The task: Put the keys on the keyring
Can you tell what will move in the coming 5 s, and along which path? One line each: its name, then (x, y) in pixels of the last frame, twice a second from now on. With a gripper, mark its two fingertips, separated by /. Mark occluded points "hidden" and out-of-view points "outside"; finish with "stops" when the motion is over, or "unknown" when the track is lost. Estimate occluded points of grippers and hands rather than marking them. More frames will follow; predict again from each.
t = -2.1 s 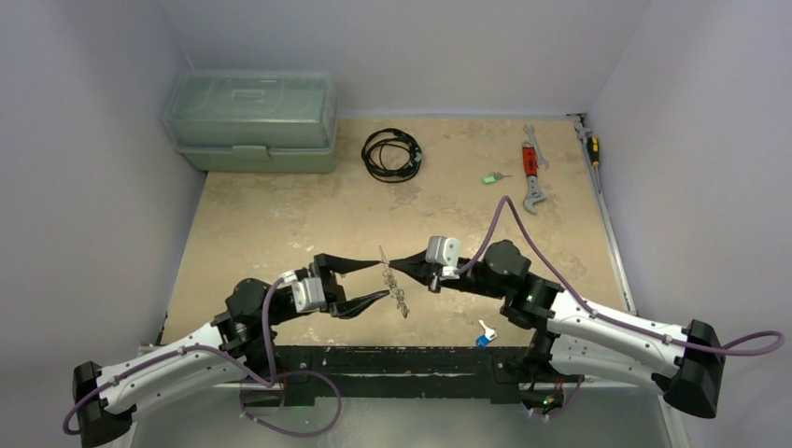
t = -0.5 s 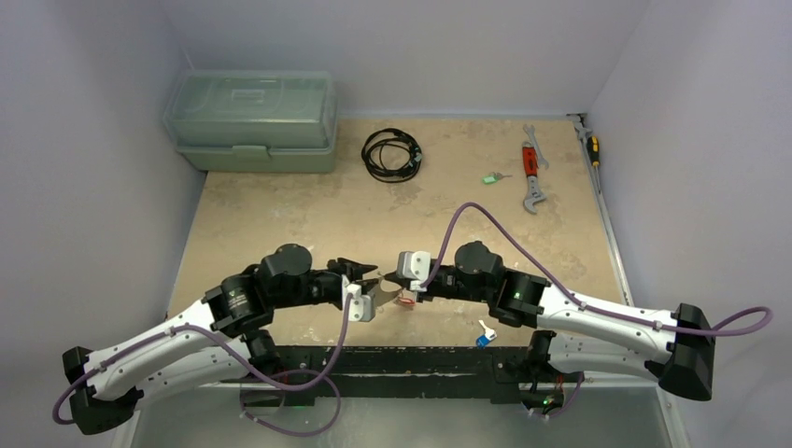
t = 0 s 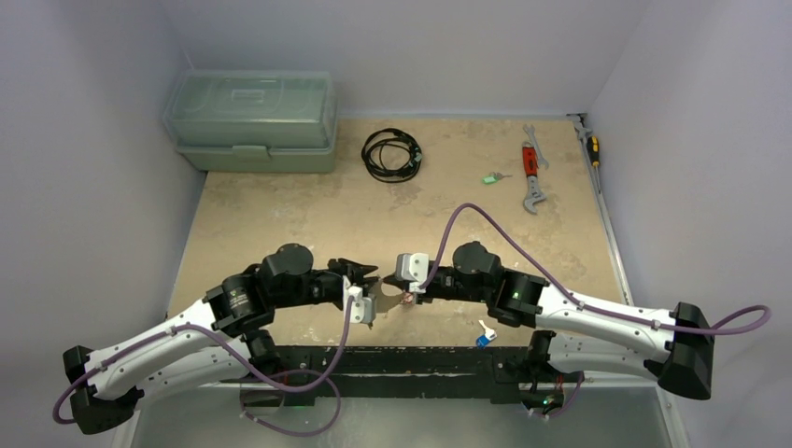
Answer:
metal keyring plate with hanging keys: (387, 297) (384, 294) (382, 290) (376, 287) (377, 285) (377, 285) (371, 286) (382, 284) (388, 289) (391, 288) (399, 247)
robot's left gripper: (378, 269)/(378, 278) (379, 274)/(378, 282) (379, 277)/(379, 278) (373, 272)/(373, 273) (376, 264)/(376, 266) (379, 268)/(380, 269) (378, 267)/(379, 268) (361, 236)/(373, 282) (332, 214)/(359, 254) (326, 207)/(356, 246) (331, 191)/(367, 220)
robot's right gripper: (383, 280)/(383, 280) (383, 281)/(383, 281) (382, 282)/(382, 282) (380, 284)/(384, 264) (382, 278)/(384, 262) (379, 273)/(381, 264) (380, 268)/(380, 268) (386, 271)/(386, 271) (384, 280)/(384, 280) (387, 284)/(387, 284) (406, 230)/(406, 230)

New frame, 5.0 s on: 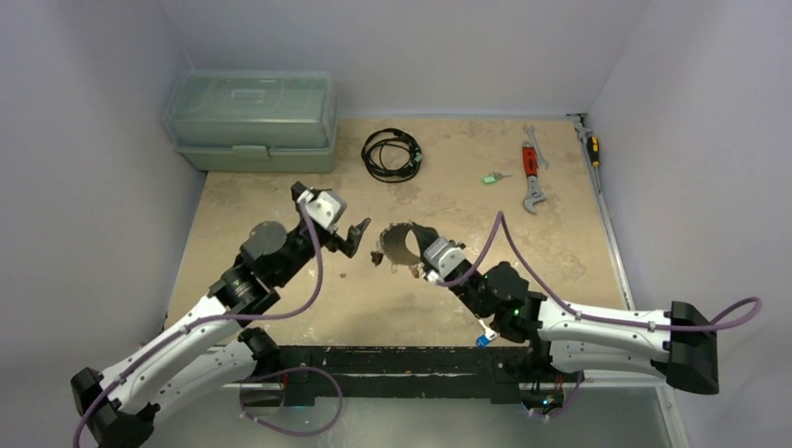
metal keyring plate with hanging keys: (400, 244) (459, 216) (473, 202) (488, 204) (503, 208) (532, 215) (551, 217) (547, 219) (542, 220) stops
robot's left gripper: (333, 190)/(369, 218) (348, 187)/(381, 202) (379, 233)/(408, 250) (386, 262)/(413, 278) (406, 254)/(434, 272) (433, 195)/(460, 207) (479, 168)/(499, 175) (486, 169)/(500, 171) (484, 175)/(500, 181) (489, 182)/(491, 183) (472, 190)/(474, 190)
robot's right gripper: (409, 224)/(409, 224) (470, 188)/(470, 188) (486, 183)/(486, 183) (490, 185)/(490, 185) (514, 186)/(514, 186) (561, 197)/(561, 197) (575, 202)/(575, 202) (568, 201)/(568, 201) (561, 200)/(561, 200) stops

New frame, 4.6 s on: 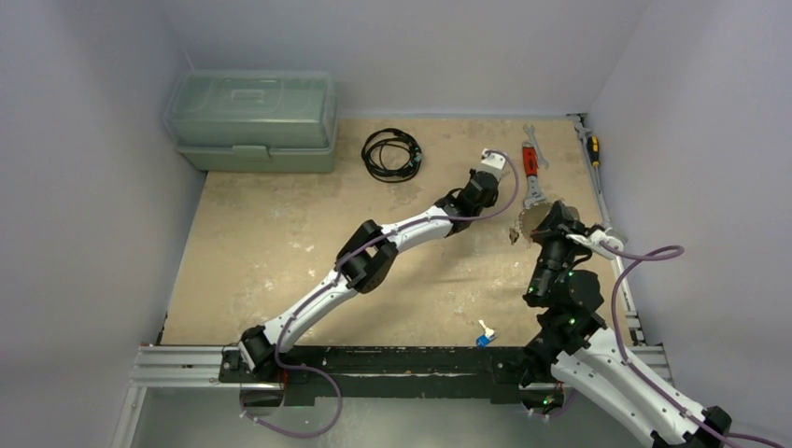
metal keyring plate with hanging keys: (538, 220) (536, 219) (533, 217) (515, 220) (493, 218) (489, 214) (487, 214) stops
robot's left gripper: (487, 183)/(488, 184) (462, 194)/(464, 194) (398, 238)/(399, 238) (343, 254)/(363, 259) (348, 254)/(366, 264) (362, 252)/(369, 271) (367, 263)/(370, 277) (364, 265)/(367, 276) (368, 266)/(371, 276) stops
robot's right gripper: (559, 200)/(559, 200) (557, 200)/(557, 200) (550, 196)/(550, 196) (528, 192)/(528, 192) (504, 192)/(504, 192) (500, 194)/(500, 194) stops

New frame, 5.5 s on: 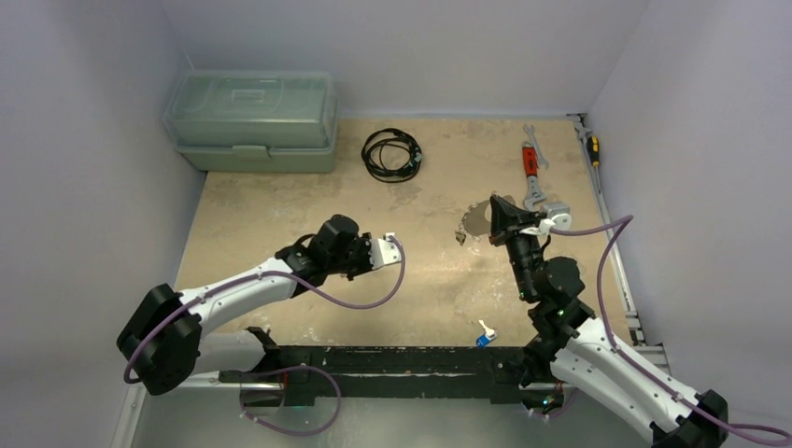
metal keyring plate with hanging keys: (481, 218) (445, 223) (427, 247) (398, 284) (401, 284) (395, 290) stops
key with green tag: hidden hidden hidden (356, 244) (365, 261) (372, 275) (377, 283) (380, 286) stops
robot's left gripper: (374, 257)/(374, 259) (369, 252)/(370, 253) (362, 246)/(363, 247) (358, 244)/(359, 245) (368, 264)/(369, 266) (373, 279)/(373, 281) (376, 285)/(376, 287) (378, 289)/(378, 290) stops
robot's right gripper: (493, 195)/(493, 195) (456, 203)/(456, 203) (428, 224)/(428, 224) (402, 260)/(402, 260) (393, 285)/(393, 285) (387, 292)/(387, 292) stops

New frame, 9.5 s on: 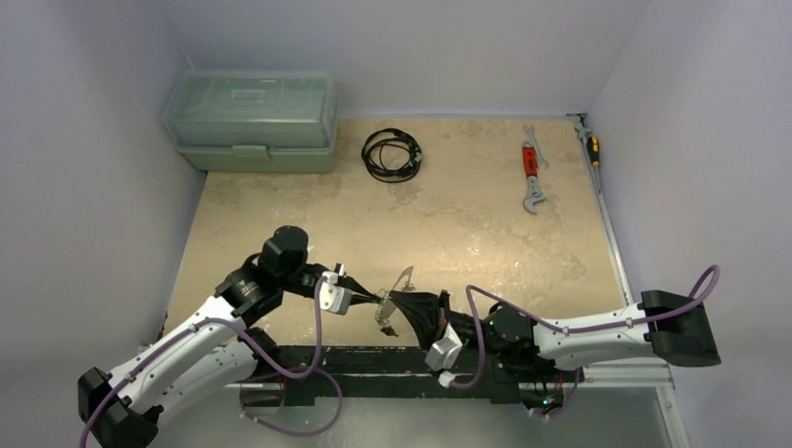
metal keyring plate with hanging keys: (392, 299) (393, 305) (395, 310) (425, 263) (459, 210) (485, 203) (503, 202) (473, 219) (420, 251) (413, 296) (413, 340)
key with green tag: (381, 298) (394, 313) (404, 325) (403, 325) (403, 325) hidden hidden hidden (403, 325) stops
robot's left gripper: (380, 300)/(380, 301) (374, 289)/(374, 290) (369, 276)/(369, 287) (376, 267)/(376, 283) (378, 230)/(383, 238) (439, 289)/(446, 295) (476, 306)/(486, 316) (416, 299)/(437, 312) (378, 271)/(395, 290) (376, 279)/(380, 299) (402, 310)/(401, 326)
robot's right gripper: (389, 295)/(389, 295) (389, 298)/(389, 298) (398, 296)/(398, 296) (417, 276)/(417, 276) (469, 198)/(469, 198) (489, 176)/(489, 176) (520, 170)/(520, 170) (494, 187)/(494, 187) (431, 235)/(431, 235) (415, 291)/(415, 291) (421, 324)/(421, 324)

